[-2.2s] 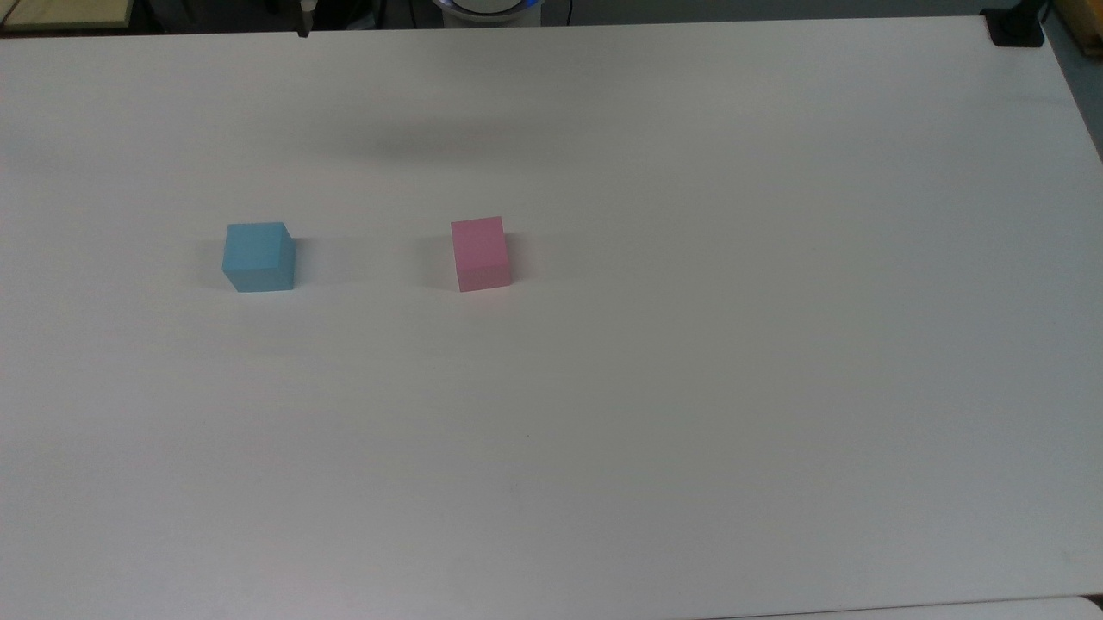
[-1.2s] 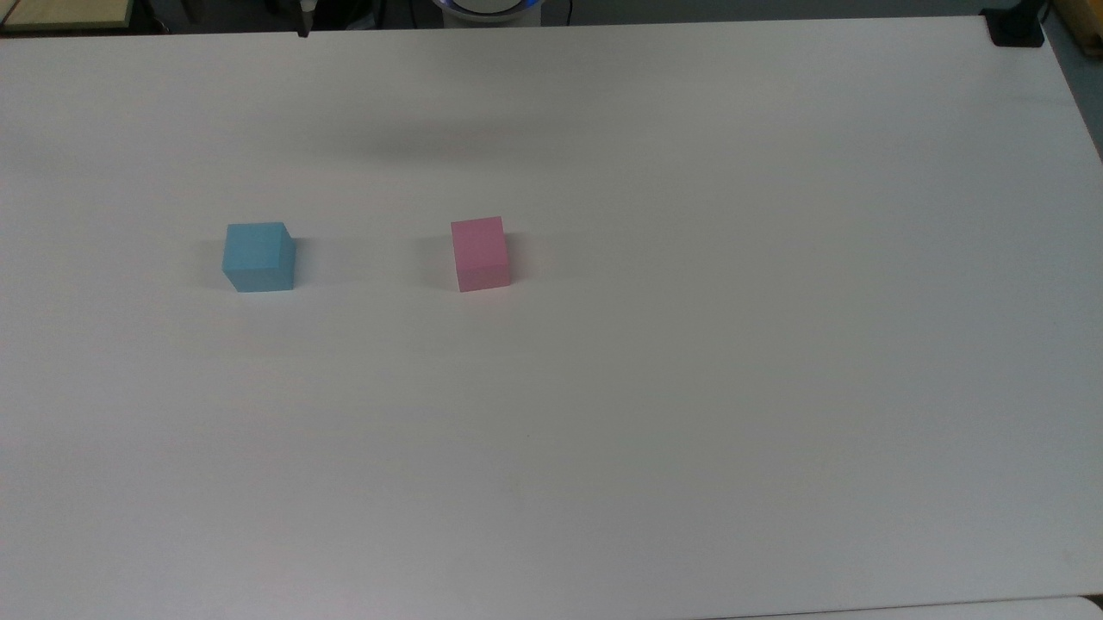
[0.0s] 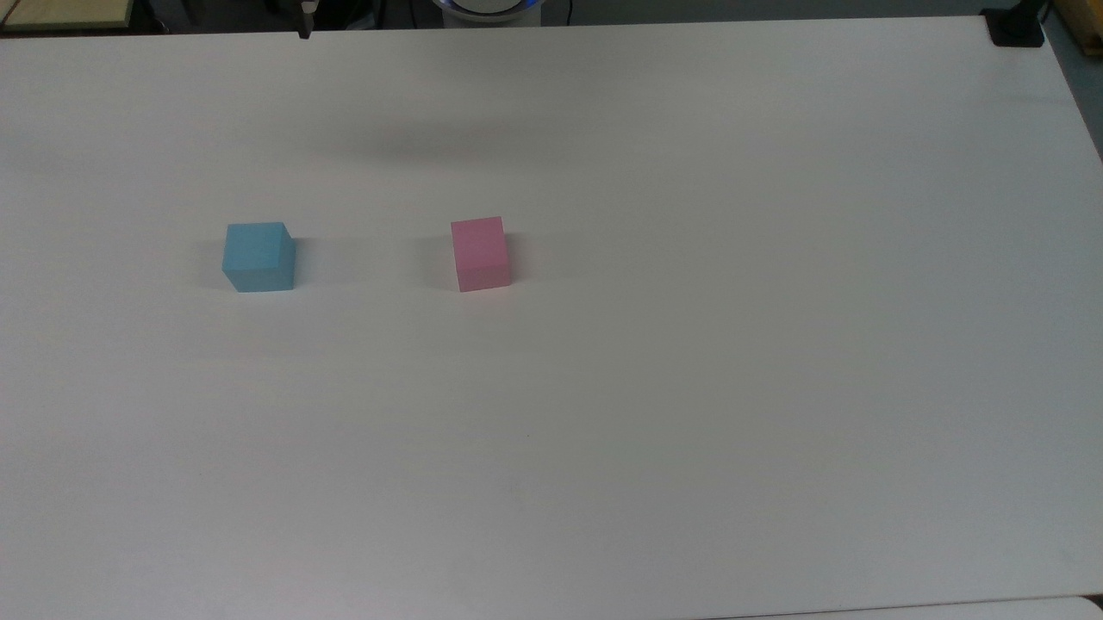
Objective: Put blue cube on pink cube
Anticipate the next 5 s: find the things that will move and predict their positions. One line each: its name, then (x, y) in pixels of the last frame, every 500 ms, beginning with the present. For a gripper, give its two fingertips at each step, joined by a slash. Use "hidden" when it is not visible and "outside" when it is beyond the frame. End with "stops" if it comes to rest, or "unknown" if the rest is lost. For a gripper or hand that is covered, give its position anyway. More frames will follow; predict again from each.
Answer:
black two-finger gripper: (193, 22)/(305, 38) (201, 22)/(314, 35) (220, 24)/(330, 32) (242, 23)/(353, 28) (242, 16)/(351, 21) (210, 37)/(316, 41) (188, 106)/(286, 109) (195, 189)/(287, 192) (201, 229)/(289, 233) (207, 246)/(292, 249) (215, 247)/(289, 254)

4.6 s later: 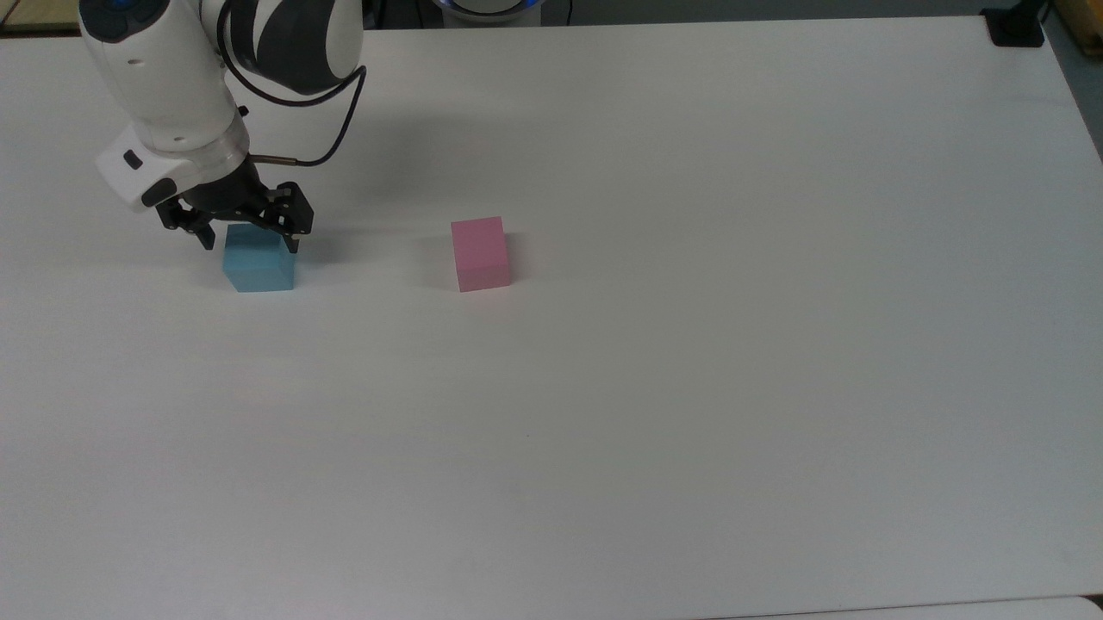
blue cube: (259, 257) (257, 257) (255, 248) (263, 189) (324, 106) (383, 101) (422, 122) (458, 177) (475, 209) (481, 223) (484, 227)
black two-finger gripper: (209, 248)/(293, 251) (216, 247)/(287, 254) (222, 237)/(283, 248) (227, 177)/(293, 187) (284, 93)/(357, 101) (343, 91)/(417, 96) (384, 114)/(455, 117) (422, 171)/(488, 172) (442, 205)/(504, 205) (446, 218)/(511, 217) (440, 221)/(516, 219)

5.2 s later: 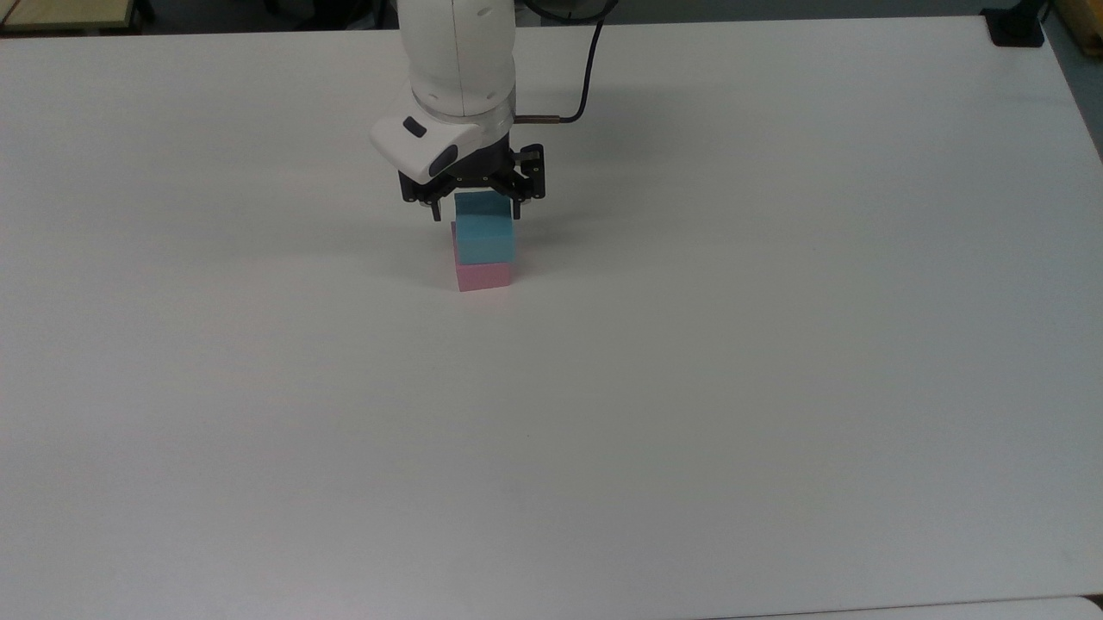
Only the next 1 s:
black two-finger gripper: (436, 220)/(517, 219) (370, 140)/(465, 155) (404, 46)/(510, 50)

